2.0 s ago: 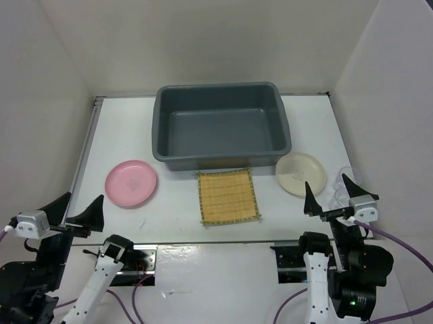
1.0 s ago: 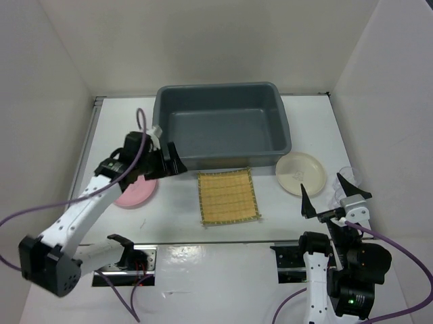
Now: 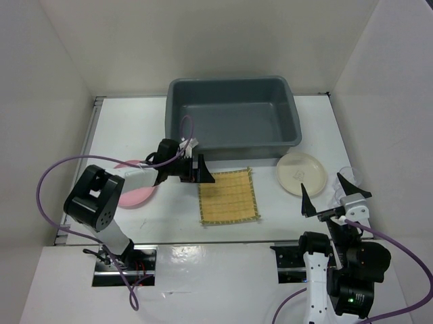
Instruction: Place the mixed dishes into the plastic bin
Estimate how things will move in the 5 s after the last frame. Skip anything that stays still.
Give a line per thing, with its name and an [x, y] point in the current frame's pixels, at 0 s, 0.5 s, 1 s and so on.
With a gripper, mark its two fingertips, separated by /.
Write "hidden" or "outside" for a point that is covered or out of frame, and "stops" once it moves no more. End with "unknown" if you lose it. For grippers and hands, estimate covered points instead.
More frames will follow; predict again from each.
square woven bamboo tray: [228, 196] [211, 191] [211, 191] [211, 191] [211, 191] [211, 191] [212, 191] [213, 191] [212, 196] [210, 201] [208, 202]
robot's left gripper: [201, 182]/[214, 182] [182, 178]/[199, 175] [175, 184]/[191, 181] [171, 206]/[189, 199] [172, 207]/[189, 200] [177, 204]/[193, 197] [182, 201]/[197, 195] [190, 202]/[191, 202] [189, 197]/[190, 197] [186, 194]/[187, 194] [186, 192]/[186, 192]
robot's right gripper: [304, 181]/[337, 172] [304, 181]/[337, 172] [302, 158]/[315, 149] [283, 164]/[283, 164] [264, 177]/[264, 177] [234, 192]/[234, 192] [232, 197]/[232, 197] [232, 196]/[232, 196] [232, 196]/[232, 196] [253, 178]/[253, 178] [259, 179]/[259, 179]

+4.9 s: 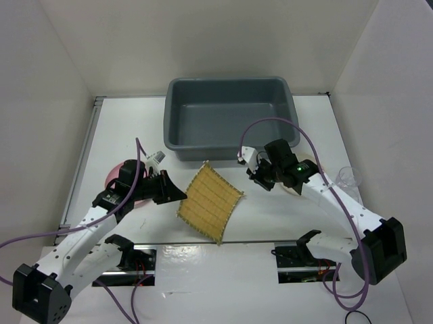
square woven bamboo tray: [210, 202] [202, 202] [202, 201] [209, 206] [213, 214] [217, 220] [221, 220] [224, 212] [233, 158] [242, 99] [251, 113]
robot's left gripper: [186, 196]/[186, 196] [186, 183]/[187, 183] [187, 182]/[187, 182] [186, 189]/[187, 189] [186, 202]/[186, 202] [191, 212]/[195, 210] [196, 217]/[201, 215] [201, 207]/[201, 207] [207, 153]/[207, 153] [223, 97]/[223, 97] [240, 109]/[240, 109]
robot's right gripper: [255, 181]/[255, 181] [267, 174]/[267, 174] [265, 175]/[265, 175] [245, 189]/[245, 189] [237, 208]/[237, 208] [234, 205]/[234, 205] [234, 205]/[234, 205] [250, 184]/[250, 184] [310, 164]/[314, 162] [314, 174]/[340, 168] [312, 173]/[338, 167]

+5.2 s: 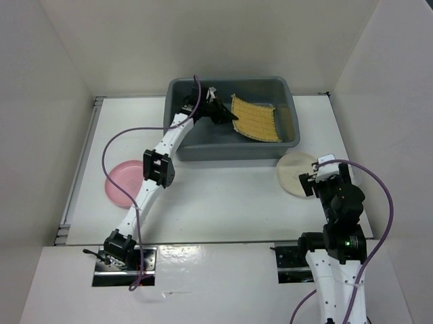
pink plate: [131, 183] [131, 183] [131, 183] [131, 183] [131, 183] [132, 175] [152, 119] [193, 78] [239, 103] [248, 123] [249, 124]
robot's left gripper: [237, 120]/[237, 120] [219, 128]/[232, 117] [139, 96]/[161, 83] [107, 180]/[119, 160] [114, 208]/[121, 187] [123, 193]/[123, 192] [111, 149]/[111, 149] [194, 102]/[194, 102] [228, 112]/[228, 112] [227, 130]/[228, 130] [223, 111]/[242, 106]

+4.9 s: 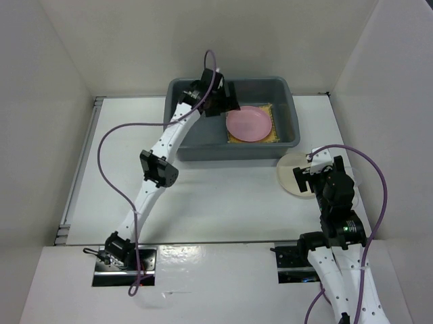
robot's left gripper: [221, 114]/[240, 109] [269, 171]/[290, 175] [268, 177]/[288, 177] [276, 177]/[293, 175] [281, 178]/[293, 176] [269, 184]/[288, 182] [267, 190]/[288, 189] [262, 194]/[283, 194] [266, 200]/[288, 199] [268, 199]/[289, 198] [271, 191]/[290, 190]
robot's right gripper: [303, 171]/[329, 164] [305, 171]/[331, 165] [305, 171]/[332, 165] [305, 171]/[332, 165] [307, 171]/[335, 165] [313, 169]/[342, 165] stops

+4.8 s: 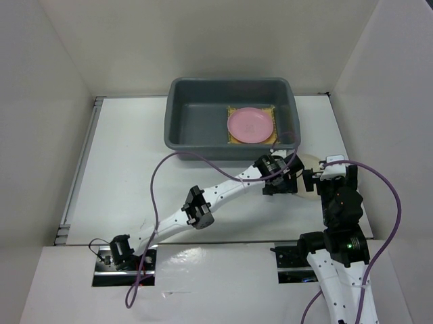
cream plate: [307, 176] [308, 175] [309, 175] [309, 175] [310, 184] [298, 178] [270, 118] [253, 106] [248, 108] [249, 117] [250, 119]
clear plastic cup: hidden [342, 200] [342, 200] [342, 200] [348, 204] stops
robot's left gripper: [271, 193]/[290, 192] [273, 190]/[292, 189] [275, 191]/[296, 187] [279, 190]/[293, 187] [286, 188]/[286, 188] [272, 180]/[272, 180] [255, 128]/[255, 128] [222, 105]/[222, 105] [225, 113]/[225, 113] [220, 118]/[232, 113] [210, 93]/[213, 92]

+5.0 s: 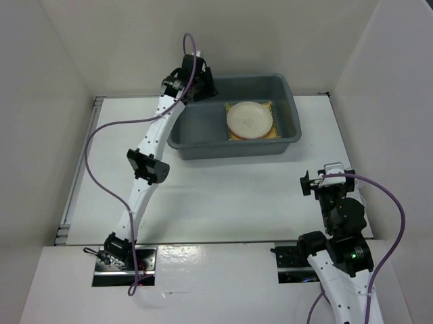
clear plastic cup: [347, 180] [347, 180] [347, 180] hidden hidden [231, 108] [202, 130] stops
robot's left gripper: [209, 96]/[218, 94] [199, 125]/[199, 125] [175, 132]/[175, 132] [175, 153]/[175, 153] [168, 159]/[168, 159] [161, 167]/[161, 167] [153, 166]/[153, 166] [153, 170]/[153, 170] [152, 169]/[152, 169] [152, 170]/[152, 170] [153, 173]/[154, 172]
robot's right gripper: [309, 170]/[336, 165] [320, 163]/[336, 160] [342, 170]/[367, 165] [333, 184]/[345, 180] [315, 133]/[315, 133] [224, 106]/[224, 105] [202, 135]/[202, 134] [201, 141]/[203, 135] [204, 112]/[218, 90] [310, 170]/[335, 157] [336, 206]/[361, 198]

